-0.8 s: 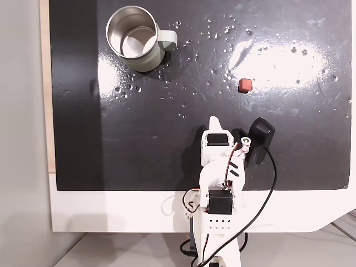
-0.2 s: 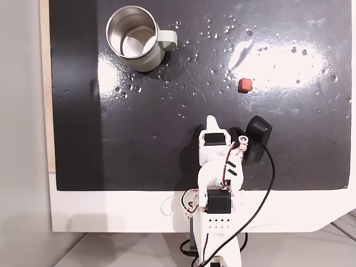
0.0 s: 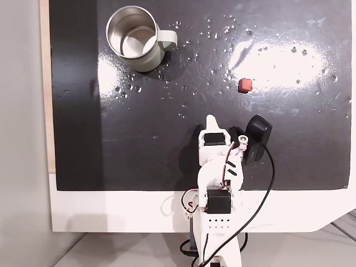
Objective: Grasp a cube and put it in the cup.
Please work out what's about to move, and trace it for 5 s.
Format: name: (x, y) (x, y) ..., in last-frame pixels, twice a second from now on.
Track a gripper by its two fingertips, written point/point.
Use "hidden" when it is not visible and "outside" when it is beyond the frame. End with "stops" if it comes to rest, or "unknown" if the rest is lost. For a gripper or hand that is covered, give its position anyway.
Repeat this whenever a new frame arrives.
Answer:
gripper: (213, 118)/(213, 118) (219, 116)/(219, 116) (223, 105)/(223, 105) (239, 90)/(239, 90) (246, 91)/(246, 91) (243, 92)/(243, 92) (242, 96)/(247, 81) (244, 101)/(252, 76) (248, 100)/(256, 76) (251, 92)/(257, 69) (247, 90)/(253, 69)

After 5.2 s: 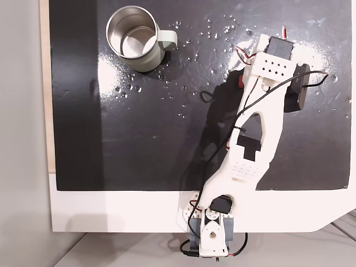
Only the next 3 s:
gripper: (246, 90)/(250, 71) (244, 89)/(245, 81) (242, 81)/(244, 73) (246, 70)/(248, 60) (224, 52)/(226, 41) (157, 29)/(154, 19) (129, 41)/(124, 32)

